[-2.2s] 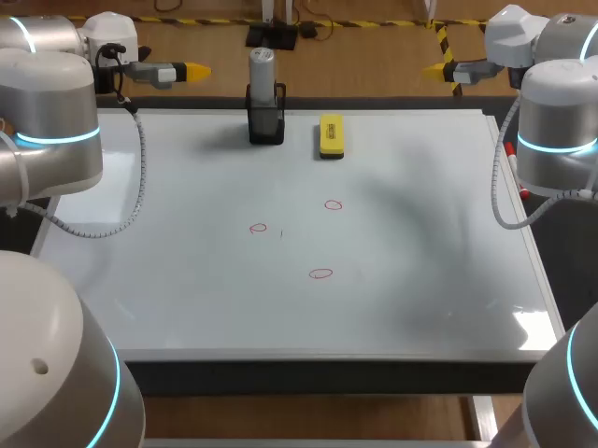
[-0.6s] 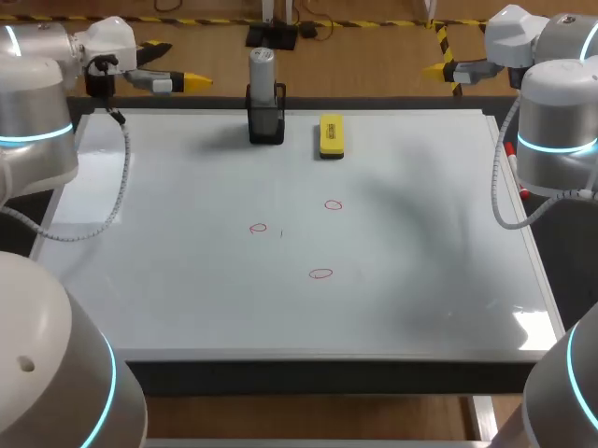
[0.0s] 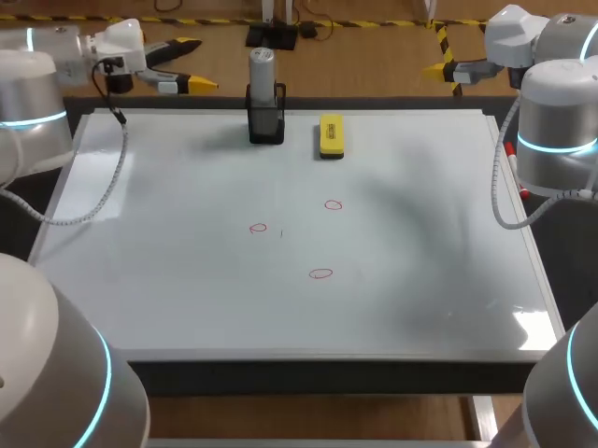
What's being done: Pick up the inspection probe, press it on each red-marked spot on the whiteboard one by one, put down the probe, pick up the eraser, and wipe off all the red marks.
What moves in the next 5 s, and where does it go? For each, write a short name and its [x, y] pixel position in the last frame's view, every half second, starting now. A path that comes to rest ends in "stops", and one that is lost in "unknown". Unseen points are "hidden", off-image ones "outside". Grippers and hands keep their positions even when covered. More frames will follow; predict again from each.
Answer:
grey inspection probe: [263, 92] [263, 92] [263, 92] [263, 92] [264, 92] [264, 92] [264, 86] [264, 77] [264, 58] [258, 42] [227, 46]
robot's left gripper: [207, 61] [234, 60] [255, 61] [271, 68] [277, 70] [274, 69] [275, 65] [274, 50] [275, 30] [272, 6] [236, 9]

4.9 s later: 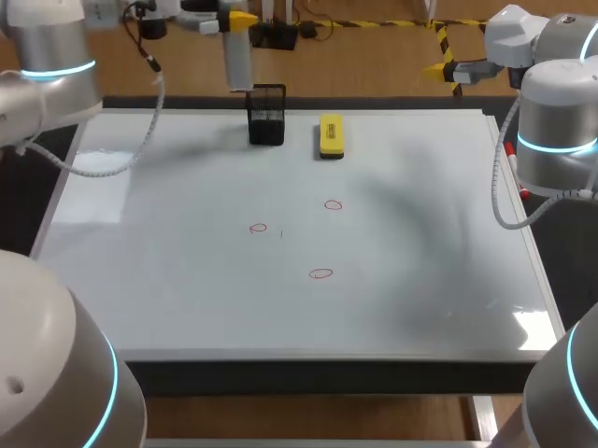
grey inspection probe: [236, 41] [190, 66] [164, 83] [150, 90] stops
robot's left gripper: [245, 6] [195, 31] [165, 54] [151, 58] stops
robot's right gripper: [453, 50] [453, 50] [453, 50] [453, 50] [453, 50] [436, 58] [404, 64] [377, 73] [371, 73] [369, 74] [358, 94]

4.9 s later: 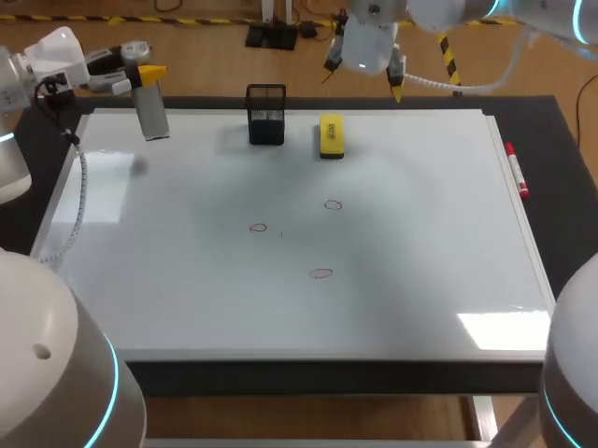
grey inspection probe: [147, 91] [147, 91] [147, 91] [147, 91] [147, 91] [147, 91] [147, 91] [147, 91] [147, 91] [150, 93] [160, 100]
yellow whiteboard eraser: [332, 136] [332, 136] [332, 136] [332, 136] [332, 136] [338, 133] [370, 125] [409, 132] [428, 138] stops
robot's left gripper: [150, 58] [150, 58] [150, 58] [150, 58] [150, 58] [150, 58] [150, 58] [150, 58] [150, 58] [150, 58] [162, 67]
robot's right gripper: [361, 91] [349, 108] [341, 123] [339, 130] [335, 131] [339, 128] [371, 120] [413, 127] [432, 135] stops

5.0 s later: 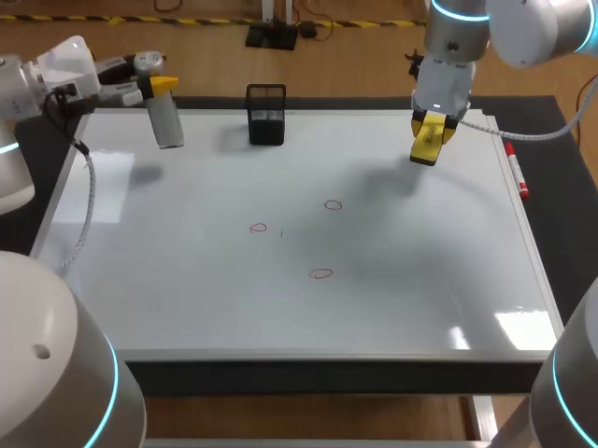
grey inspection probe: [160, 100] [187, 135] [213, 161] [229, 171] [246, 180] [247, 183] [248, 186] stops
robot's left gripper: [162, 67] [192, 105] [219, 134] [239, 147] [253, 153] [255, 159] stops

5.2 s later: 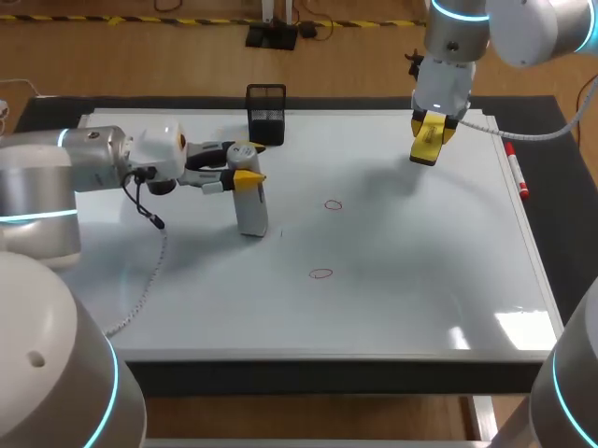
grey inspection probe: [248, 189] [219, 170] [162, 147] [131, 141] [126, 141] stops
yellow whiteboard eraser: [429, 138] [429, 138] [429, 138] [429, 138] [408, 142] [365, 156] [298, 181] [251, 213] [232, 226] [235, 229] [246, 230]
robot's left gripper: [256, 160] [226, 141] [169, 114] [132, 109] stops
robot's right gripper: [432, 135] [432, 135] [432, 135] [432, 135] [426, 137] [364, 145] [298, 173] [252, 203] [231, 217] [235, 219] [245, 221]

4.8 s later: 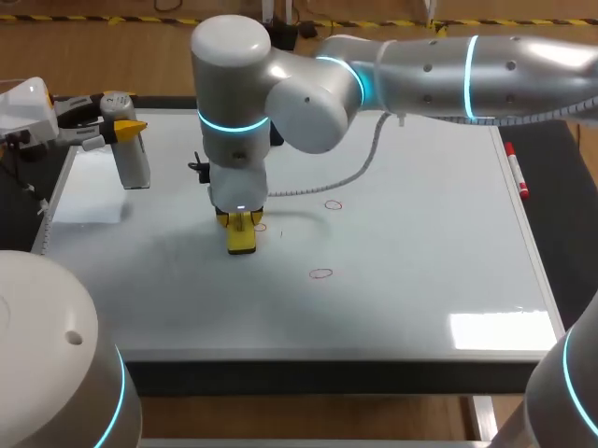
grey inspection probe: [126, 141] [126, 141] [126, 141] [126, 141] [126, 141] [126, 141] [126, 141] [131, 142] [144, 145] [193, 159] [248, 163]
yellow whiteboard eraser: [241, 231] [254, 228] [272, 214] [290, 196] [324, 179] [380, 169] [416, 167] [427, 166] stops
robot's left gripper: [132, 109] [132, 109] [132, 109] [132, 109] [132, 109] [132, 109] [132, 109] [132, 109] [150, 114] [202, 127] [256, 133]
robot's right gripper: [241, 222] [255, 220] [273, 218] [280, 199] [328, 169] [388, 162] [426, 161] [432, 160] stops

